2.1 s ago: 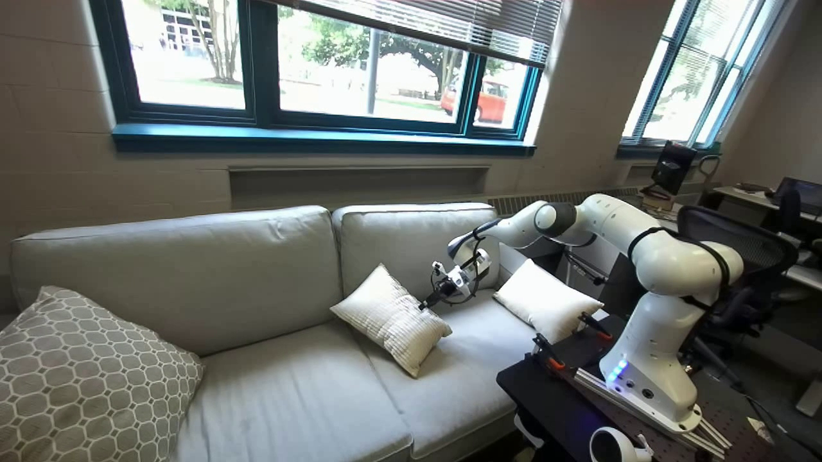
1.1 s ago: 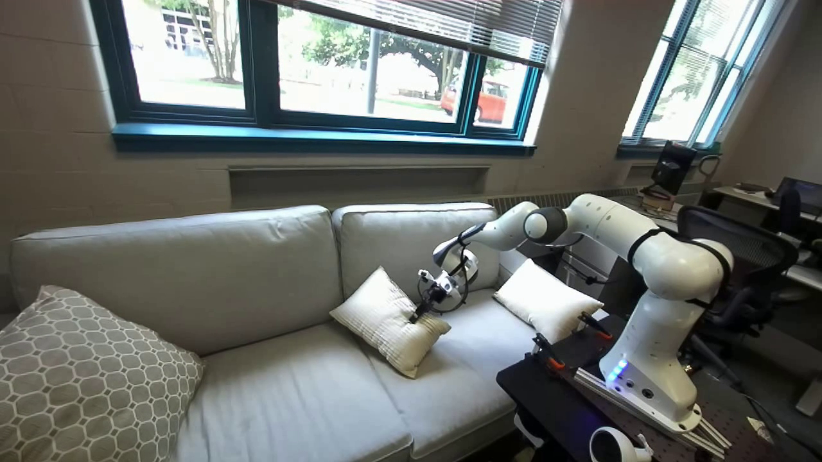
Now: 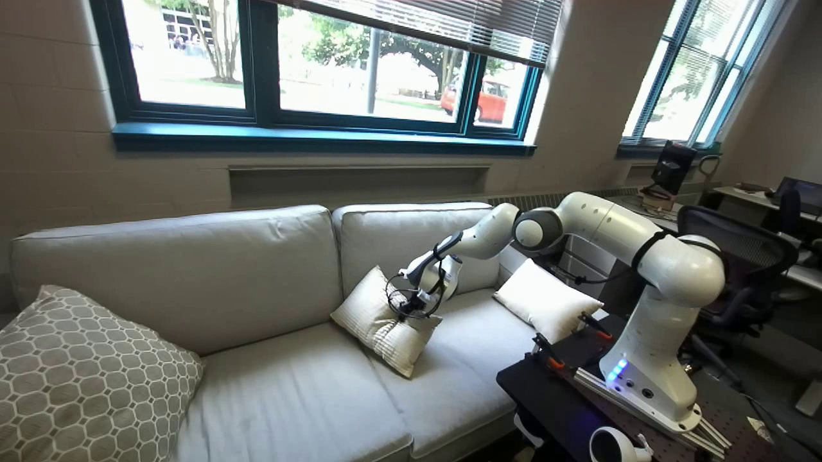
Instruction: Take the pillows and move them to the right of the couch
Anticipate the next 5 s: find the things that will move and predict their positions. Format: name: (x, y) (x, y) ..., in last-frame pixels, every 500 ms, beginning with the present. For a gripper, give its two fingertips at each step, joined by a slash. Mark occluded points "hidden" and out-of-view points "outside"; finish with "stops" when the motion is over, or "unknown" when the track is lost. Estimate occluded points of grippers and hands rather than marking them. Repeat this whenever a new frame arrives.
small cream striped pillow: (387, 322) (399, 316) (411, 311) (422, 307) (432, 309) (441, 311) (464, 310) (499, 308) (521, 303) (532, 297) (511, 290)
gripper: (401, 318)/(401, 318) (403, 313)/(404, 313) (421, 297)/(422, 297) (440, 292)/(441, 292) (451, 296)/(452, 296) (457, 302)/(458, 302) (475, 300)/(476, 301) (513, 299)/(514, 299) (540, 290)/(541, 290) (533, 279)/(534, 279) (512, 270)/(513, 270)

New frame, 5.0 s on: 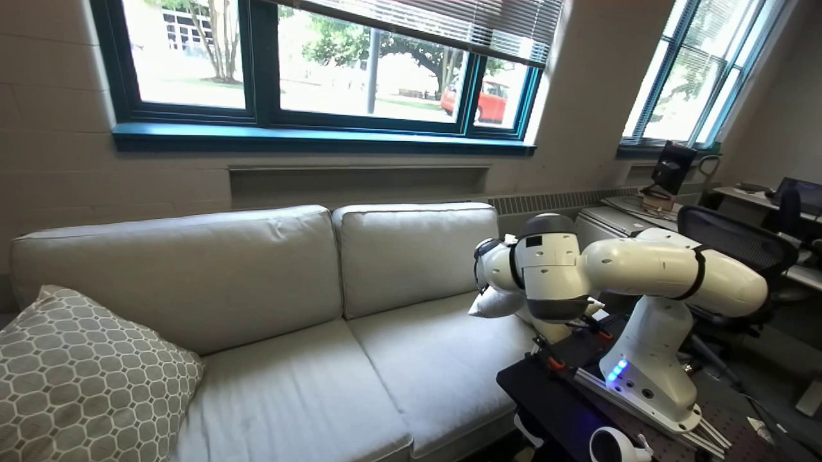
gripper: (512, 270)/(513, 270) (498, 267)/(498, 267) (490, 281)/(491, 281) (501, 273)/(502, 272) (498, 273)/(499, 273) (497, 284)/(497, 284) (513, 286)/(514, 286) (520, 288)/(521, 288) (517, 290)/(525, 286) (516, 288)/(532, 281) (519, 272)/(537, 267)

